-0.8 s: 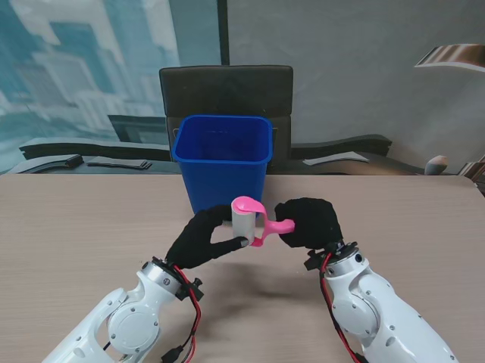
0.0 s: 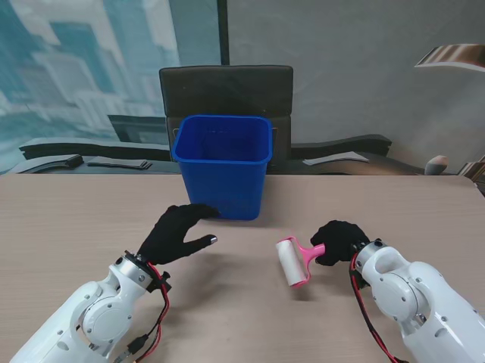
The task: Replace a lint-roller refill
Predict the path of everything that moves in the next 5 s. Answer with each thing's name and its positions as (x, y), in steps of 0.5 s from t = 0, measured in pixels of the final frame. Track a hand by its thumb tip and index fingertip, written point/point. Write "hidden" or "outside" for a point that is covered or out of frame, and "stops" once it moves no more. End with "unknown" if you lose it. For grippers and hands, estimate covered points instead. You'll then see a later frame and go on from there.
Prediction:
pink lint roller with white roll: (302, 259) (307, 268) (344, 262) (346, 267) (301, 278) (329, 269) (358, 260) (343, 266) (308, 274) (317, 271) (358, 261)
right hand: (319, 259)/(313, 242) (324, 268)/(317, 250) (366, 265)/(359, 247) (370, 269)/(361, 251) (321, 272)/(311, 256) (350, 267)/(343, 250) (381, 261)/(376, 243) (366, 266)/(359, 247) (329, 268)/(319, 251) (338, 266)/(329, 249) (382, 262)/(377, 244)

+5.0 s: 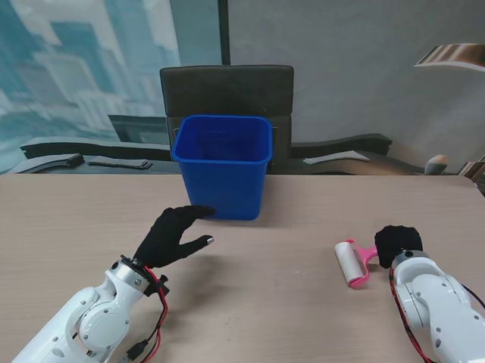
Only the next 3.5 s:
pink lint roller with white roll: (358, 261) (336, 264) (305, 266) (316, 251) (321, 246) stops
left hand: (211, 240)/(214, 212) (212, 240)/(216, 212) (212, 240)/(216, 213) (215, 242)/(219, 215) (217, 241)/(221, 216) (218, 237)/(221, 212) (217, 227)/(217, 200) (217, 239)/(220, 211)
right hand: (382, 262)/(377, 244) (361, 265)/(354, 246) (323, 260)/(314, 241) (334, 251)/(329, 232) (336, 254)/(334, 231) (326, 250)/(327, 221) (305, 222)/(308, 188) (279, 227)/(278, 195)

